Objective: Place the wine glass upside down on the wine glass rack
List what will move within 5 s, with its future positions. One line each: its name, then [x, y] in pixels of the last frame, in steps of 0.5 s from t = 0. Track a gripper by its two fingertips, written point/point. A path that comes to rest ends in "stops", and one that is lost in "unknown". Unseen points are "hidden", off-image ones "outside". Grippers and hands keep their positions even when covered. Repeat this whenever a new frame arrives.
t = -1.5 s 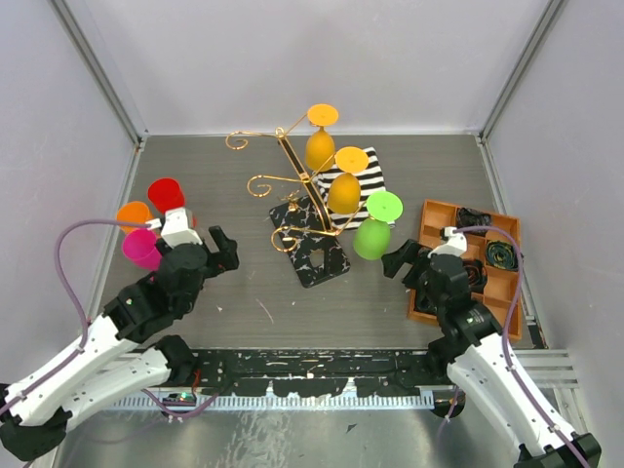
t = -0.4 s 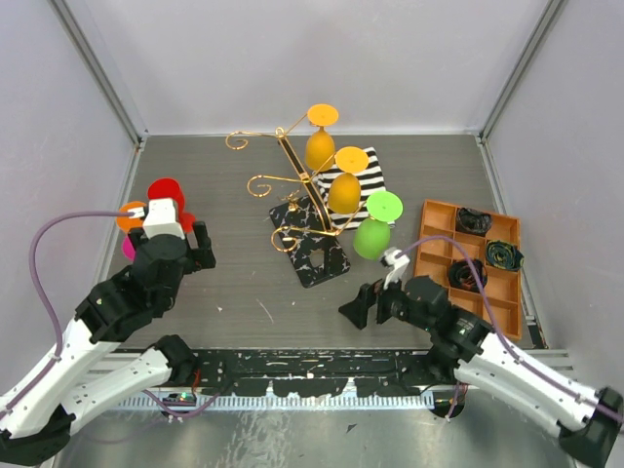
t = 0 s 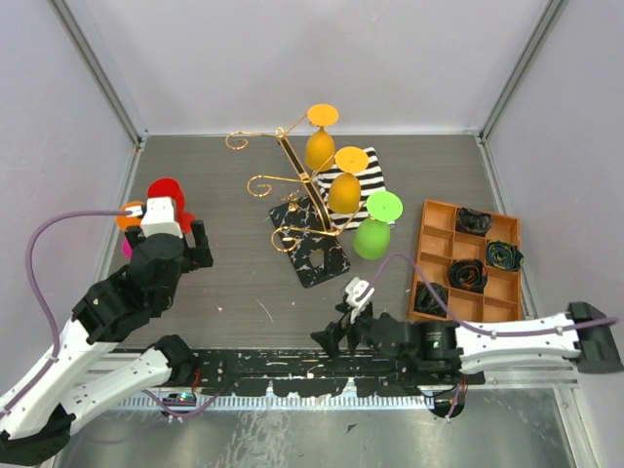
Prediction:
robot's left gripper: [165, 239]/[205, 236] [156, 239]/[197, 238] [139, 239]/[182, 239] [133, 243]/[176, 243] stops
robot's right gripper: [312, 334]/[335, 308] [271, 338]/[295, 309] [227, 327]/[249, 298] [201, 307]/[221, 280] [176, 297]/[194, 269] [166, 294]/[181, 267] [158, 288]/[171, 261] [160, 283]/[170, 261] [161, 280]/[167, 264] [162, 274]/[165, 267] [169, 269]/[170, 266]

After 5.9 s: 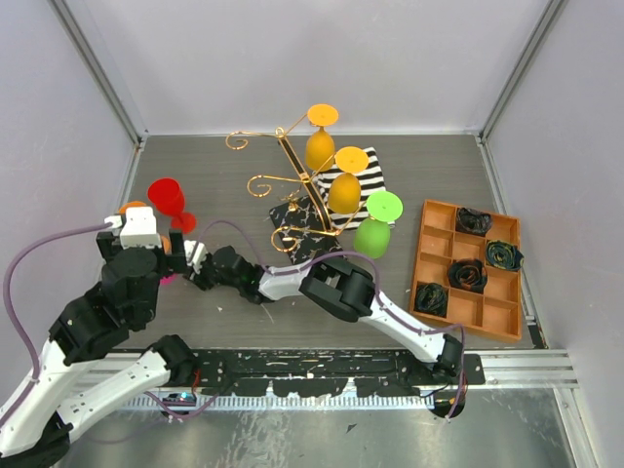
robot's right gripper: [183, 277]/[187, 267] [162, 274]/[172, 254] [156, 274]/[166, 254] [153, 276]/[165, 254] [150, 274]/[162, 253] [149, 273]/[162, 252] [152, 265]/[164, 244] [154, 264]/[165, 244] [151, 270]/[163, 250] [146, 275]/[157, 255] [150, 268]/[153, 262]

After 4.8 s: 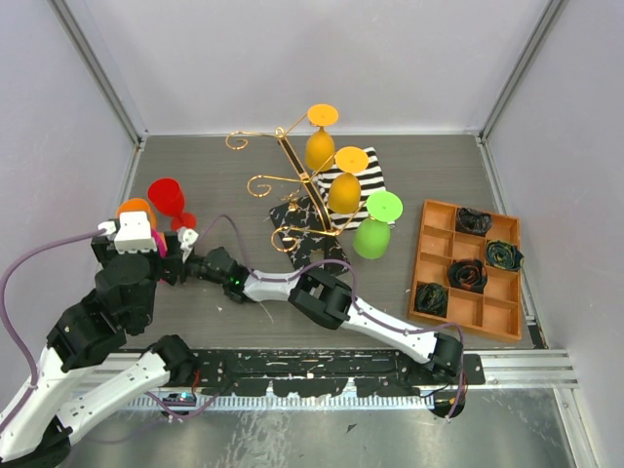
pink wine glass: [152, 251] [152, 247] [154, 252] [156, 257] [160, 254] [171, 261] [185, 274] [196, 300] [215, 305] [223, 297] [225, 288]
robot's left gripper: [128, 241]/[172, 238] [126, 242]/[170, 238] [125, 242]/[169, 238] [119, 241]/[164, 236] [110, 238]/[155, 232] [106, 239]/[150, 233] [104, 245]/[145, 239] [105, 251]/[143, 244] [117, 252]/[150, 245] [157, 233]/[184, 235] [186, 224]/[205, 230]
robot's right gripper: [148, 271]/[154, 259] [151, 266]/[153, 263] [155, 270]/[157, 267] [159, 274]/[161, 271] [160, 271]/[162, 267] [174, 276]/[176, 272] [190, 288]/[193, 284] [204, 310]/[206, 305] [217, 313]/[220, 308] [224, 289]/[228, 283] [221, 269]/[225, 263]

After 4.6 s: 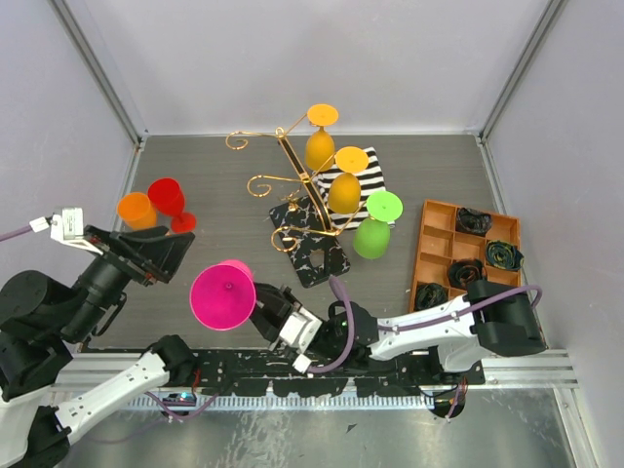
pink wine glass: [224, 294] [225, 286] [226, 277] [237, 268] [251, 259] [242, 249] [231, 240] [226, 235] [262, 253] [311, 276] [334, 297]
robot's left gripper: [169, 227]/[192, 231] [196, 225]/[212, 231] [218, 229]/[226, 233] [221, 229]/[223, 230] [218, 224]/[218, 224] [209, 220]/[209, 220] [169, 205]/[169, 205] [168, 197]/[168, 197] [226, 201]/[226, 201] [306, 227]/[306, 227] [332, 245]/[332, 245]
robot's right gripper: [223, 284]/[227, 279] [219, 267]/[223, 261] [220, 259]/[224, 254] [218, 245]/[223, 240] [218, 243]/[227, 233] [215, 266]/[234, 240] [227, 285]/[249, 251] [272, 306]/[296, 275] [330, 289]/[355, 260] [352, 282]/[374, 257] [328, 286]/[346, 267]

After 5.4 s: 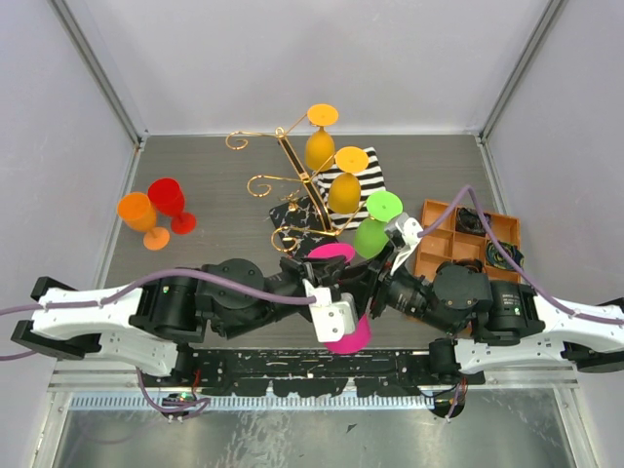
pink wine glass: [342, 306] [340, 310] [338, 310] [339, 307] [341, 305] [341, 304] [342, 303] [323, 291] [319, 270] [310, 267] [306, 264]
robot's left gripper: [345, 259]/[345, 259] [346, 265]/[346, 265] [342, 260]/[342, 260] [342, 254]/[342, 254] [330, 235]/[342, 258] [292, 215]/[315, 249] [252, 161]/[281, 181] [238, 162]/[266, 177] [241, 176]/[268, 187] [244, 174]/[270, 182] [251, 175]/[274, 182]
robot's right gripper: [321, 286]/[333, 274] [322, 282]/[323, 281] [322, 278]/[324, 276] [324, 273]/[326, 271] [324, 271]/[326, 269] [330, 271]/[332, 269] [326, 277]/[329, 274] [307, 274]/[310, 271] [316, 242]/[319, 240] [302, 249]/[305, 246] [297, 245]/[300, 242]

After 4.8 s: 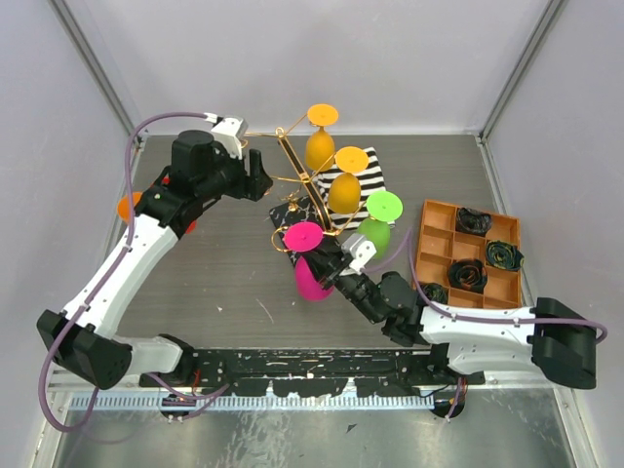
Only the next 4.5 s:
pink wine glass: [309, 264] [301, 263] [293, 261] [290, 264] [284, 265] [278, 268] [284, 271] [291, 270] stops
robot's left gripper: [248, 174]/[272, 181] [255, 178]/[277, 184] [256, 179]/[279, 186] [256, 179]/[279, 186] [256, 181]/[279, 188] [257, 182]/[280, 189] [257, 182]/[280, 189] [257, 182]/[280, 190] [256, 182]/[281, 189] [247, 172]/[276, 183]
robot's right gripper: [300, 246]/[302, 243] [289, 241]/[292, 238] [278, 244]/[281, 241] [275, 250]/[277, 247] [274, 250]/[276, 247] [268, 252]/[270, 249] [274, 259]/[275, 256] [283, 254]/[285, 251] [285, 260]/[296, 246] [296, 277]/[310, 257]

